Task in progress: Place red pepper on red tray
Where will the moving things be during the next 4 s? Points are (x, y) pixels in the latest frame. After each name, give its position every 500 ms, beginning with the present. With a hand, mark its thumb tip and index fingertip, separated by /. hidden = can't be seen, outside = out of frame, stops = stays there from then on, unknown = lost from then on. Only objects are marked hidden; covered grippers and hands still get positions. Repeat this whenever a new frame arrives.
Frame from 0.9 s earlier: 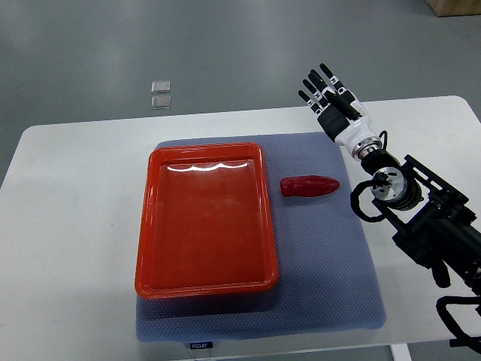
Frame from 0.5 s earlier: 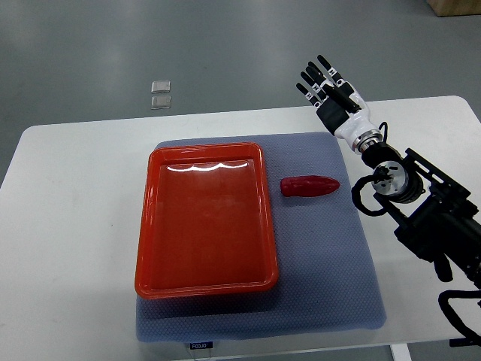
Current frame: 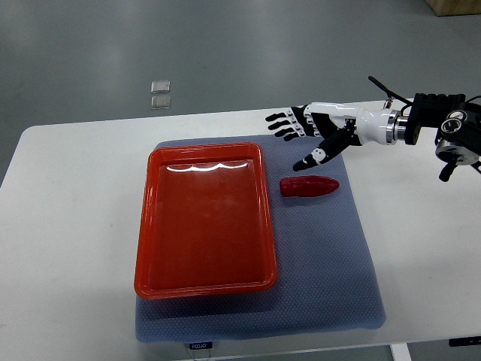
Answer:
red pepper: (309, 186) (309, 186) (311, 183) (312, 179) (297, 179) (257, 181) (217, 184) (223, 191) (223, 192)
black and white robot hand: (295, 168)/(267, 119) (311, 200)/(281, 159) (314, 195)/(289, 162) (317, 191)/(297, 166) (303, 189)/(286, 169) (263, 192)/(245, 173) (224, 195)/(205, 177) (227, 200)/(203, 166) (237, 132)/(236, 91)

